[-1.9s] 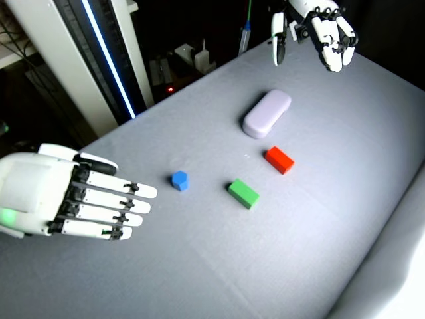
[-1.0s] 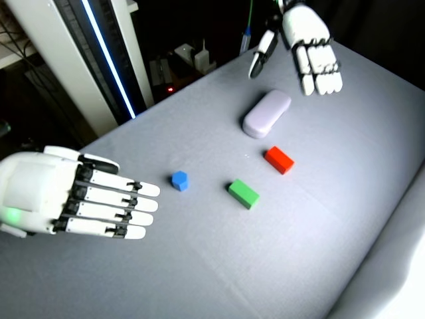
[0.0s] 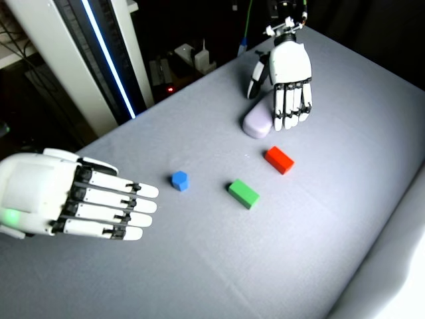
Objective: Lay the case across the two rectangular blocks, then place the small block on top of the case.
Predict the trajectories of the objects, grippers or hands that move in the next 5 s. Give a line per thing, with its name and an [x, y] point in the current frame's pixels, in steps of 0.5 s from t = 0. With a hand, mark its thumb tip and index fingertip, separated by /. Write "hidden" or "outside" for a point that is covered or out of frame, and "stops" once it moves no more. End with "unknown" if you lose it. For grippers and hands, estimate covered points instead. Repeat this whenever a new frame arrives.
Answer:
lavender case: [267, 114] [264, 110] [265, 118] [270, 132] [271, 146] [264, 159] [263, 165] [263, 165] [262, 166] stops
right robot hand: [250, 97]/[278, 129] [251, 99]/[276, 127] [254, 109]/[278, 136] [257, 123]/[283, 154] [258, 137]/[285, 171] [253, 148]/[277, 184] [252, 153]/[276, 189] [252, 153]/[276, 189] [252, 153]/[275, 190] [252, 153]/[276, 193] [251, 143]/[278, 186]

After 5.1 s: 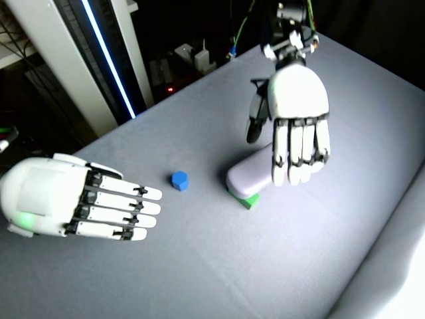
left robot hand: [122, 177]/[160, 195] [129, 164]/[173, 181] [163, 174]/[202, 173] [171, 179]/[201, 182] [174, 181]/[190, 182] [174, 180]/[187, 181] [179, 177]/[193, 178] [203, 170]/[219, 169] [229, 163]/[246, 161] [253, 160]/[270, 159] [249, 165]/[265, 163]
right robot hand: [250, 141]/[278, 184] [262, 93]/[309, 105] [274, 73]/[333, 64] [273, 72]/[333, 63] [272, 74]/[334, 68] [271, 75]/[333, 71] [270, 76]/[332, 72] [268, 76]/[331, 75] [267, 76]/[329, 77] [266, 79]/[326, 81] [263, 80]/[320, 82]

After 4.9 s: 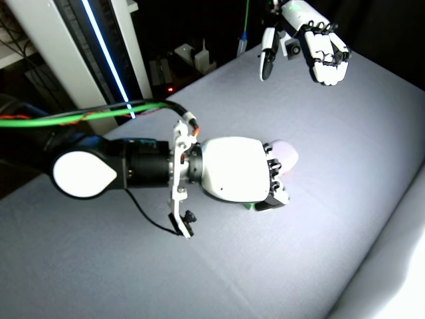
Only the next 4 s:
left robot hand: [249, 165]/[266, 163] [248, 165]/[265, 163] [247, 165]/[264, 164] [247, 165]/[264, 164] [246, 165]/[263, 165] [244, 166]/[266, 165] [235, 166]/[268, 163] [224, 165]/[270, 160] [216, 164]/[272, 158]
right robot hand: [263, 80]/[320, 82] [262, 80]/[319, 82] [262, 80]/[319, 82] [262, 80]/[319, 82] [261, 80]/[318, 82] [261, 80]/[318, 82] [261, 77]/[321, 78] [261, 73]/[325, 72] [261, 70]/[328, 68]

